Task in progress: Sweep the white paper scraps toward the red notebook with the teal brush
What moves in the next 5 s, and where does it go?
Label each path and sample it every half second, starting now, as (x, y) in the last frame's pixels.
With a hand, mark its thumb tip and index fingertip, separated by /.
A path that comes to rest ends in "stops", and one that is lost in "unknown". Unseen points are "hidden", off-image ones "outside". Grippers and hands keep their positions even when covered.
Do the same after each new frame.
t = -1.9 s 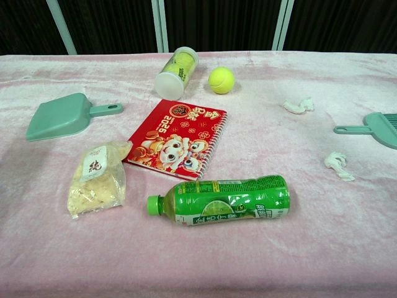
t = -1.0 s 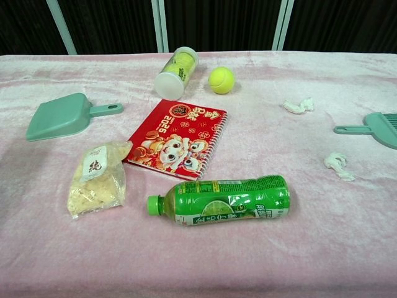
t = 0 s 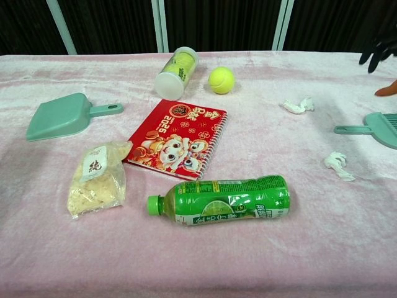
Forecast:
teal hand brush: (385, 130) (385, 130) (385, 130) (385, 130) (385, 130) (385, 132) (380, 130) (368, 133) (347, 146) (323, 142) (290, 101)
crumpled white paper scrap: (338, 166) (338, 166) (338, 166) (338, 166) (338, 166) (338, 166) (338, 166) (338, 166) (338, 166) (331, 165) (295, 150)
robot hand with orange thumb: (376, 94)/(370, 71) (347, 118)/(347, 104) (350, 124)/(354, 113) (351, 134)/(354, 122) (348, 135)/(353, 125) (347, 135)/(352, 125) (341, 128)/(346, 119) (332, 123)/(336, 115) (313, 124)/(319, 118) (290, 114)/(298, 108) (271, 61)/(278, 55)

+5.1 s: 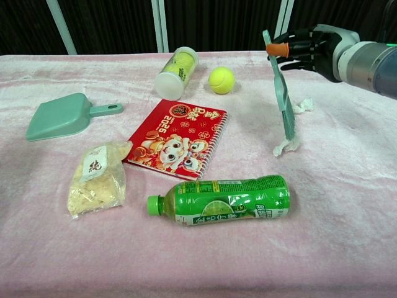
teal hand brush: (282, 91) (315, 71) (341, 73) (314, 88) (298, 95) (262, 101) (274, 82) (289, 105) (254, 108) (240, 78) (305, 69)
crumpled white paper scrap: (287, 146) (283, 143) (282, 142) (282, 142) (280, 142) (272, 143) (255, 146) (257, 145) (243, 141) (231, 141) (231, 142)
crumpled white paper scrap: (299, 106) (299, 106) (299, 106) (299, 106) (293, 108) (270, 116) (258, 119) (256, 119) (235, 118) (227, 120) (231, 122)
robot hand with orange thumb: (267, 48)/(274, 42) (294, 38)/(301, 30) (311, 55)/(316, 47) (296, 66)/(300, 59) (278, 74)/(281, 67) (246, 72)/(249, 64) (265, 51)/(269, 40) (271, 80)/(274, 71) (237, 78)/(240, 70) (230, 42)/(236, 33) (288, 42)/(293, 33)

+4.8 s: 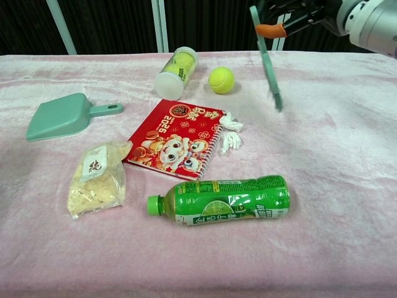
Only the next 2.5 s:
teal hand brush: (267, 61) (362, 82) (355, 110) (349, 129) (344, 131) (344, 131)
robot hand with orange thumb: (256, 29)/(262, 19) (336, 62)/(339, 54) (325, 97)/(323, 88) (328, 110)/(320, 83) (343, 96)/(329, 45) outside

